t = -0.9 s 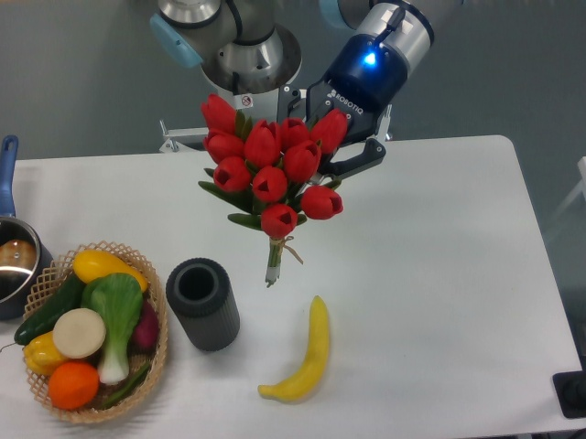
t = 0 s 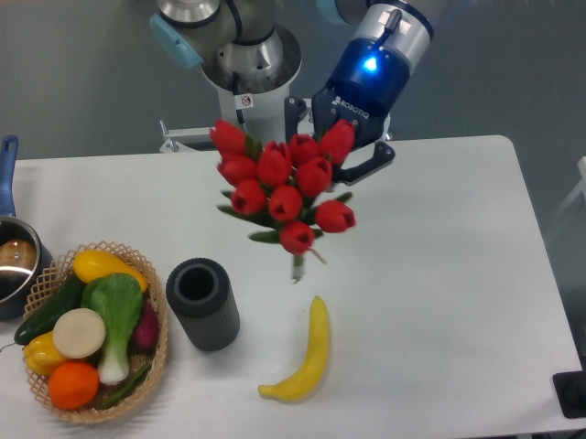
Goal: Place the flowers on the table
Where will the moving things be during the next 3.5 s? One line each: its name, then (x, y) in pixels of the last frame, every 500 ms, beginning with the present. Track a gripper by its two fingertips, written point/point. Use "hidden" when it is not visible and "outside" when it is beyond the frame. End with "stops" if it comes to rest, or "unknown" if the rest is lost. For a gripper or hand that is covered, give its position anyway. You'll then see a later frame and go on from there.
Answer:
red tulip bouquet: (287, 187) (335, 212) (369, 231) (388, 250) (388, 263) (387, 277) (386, 281) (385, 284)
gripper: (310, 207)/(290, 196) (364, 210)/(344, 206) (387, 209)/(370, 207) (405, 234)/(390, 232) (404, 244)/(389, 242) (404, 258)/(388, 255) (415, 265)/(388, 261) (497, 234)/(442, 232)

